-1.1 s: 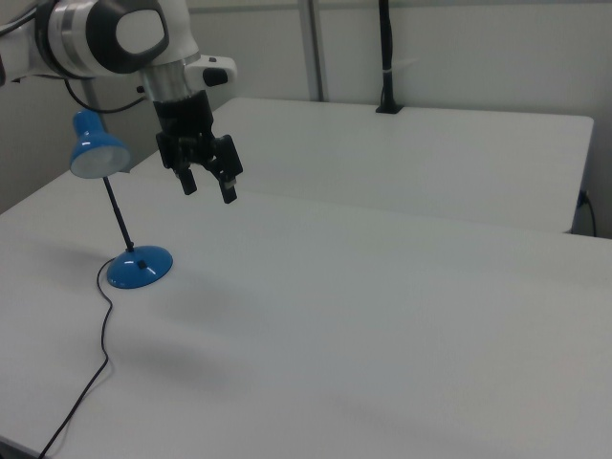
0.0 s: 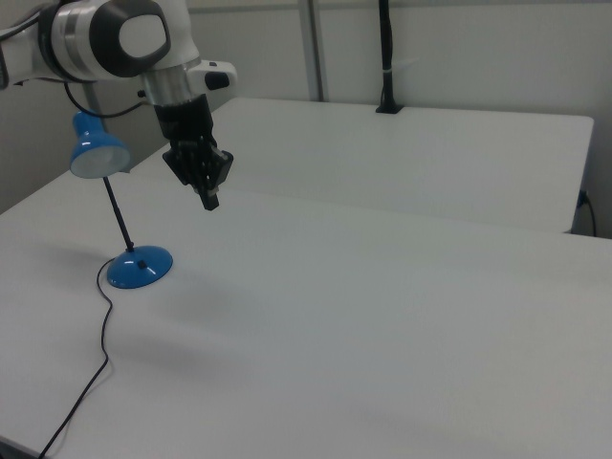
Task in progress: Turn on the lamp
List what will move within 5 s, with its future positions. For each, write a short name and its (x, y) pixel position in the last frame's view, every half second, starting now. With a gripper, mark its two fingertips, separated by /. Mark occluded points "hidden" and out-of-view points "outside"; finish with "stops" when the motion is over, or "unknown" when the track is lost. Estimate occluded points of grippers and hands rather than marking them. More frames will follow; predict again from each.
gripper: (215, 208)/(211, 208) (202, 220)/(201, 220) (157, 232)/(157, 232) (140, 243)/(140, 243) (139, 252)/(138, 252) (136, 255)/(136, 255) (137, 258)/(136, 258) (138, 261)/(138, 261) (138, 261)/(138, 261) (148, 253)/(148, 254) (175, 228)/(175, 228)

